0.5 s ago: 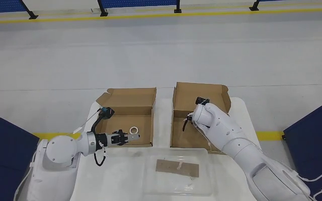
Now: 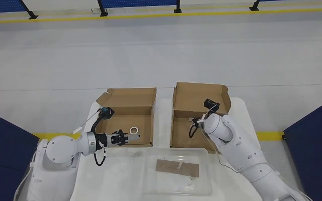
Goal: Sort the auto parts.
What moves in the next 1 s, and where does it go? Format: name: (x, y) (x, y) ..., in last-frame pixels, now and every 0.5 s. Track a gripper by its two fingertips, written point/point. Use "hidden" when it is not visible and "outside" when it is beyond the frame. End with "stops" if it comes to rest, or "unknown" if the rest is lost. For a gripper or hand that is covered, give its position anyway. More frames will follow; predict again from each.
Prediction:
robot's right gripper: (188, 118)/(211, 130) (197, 126)/(215, 137) (210, 143)/(217, 149)

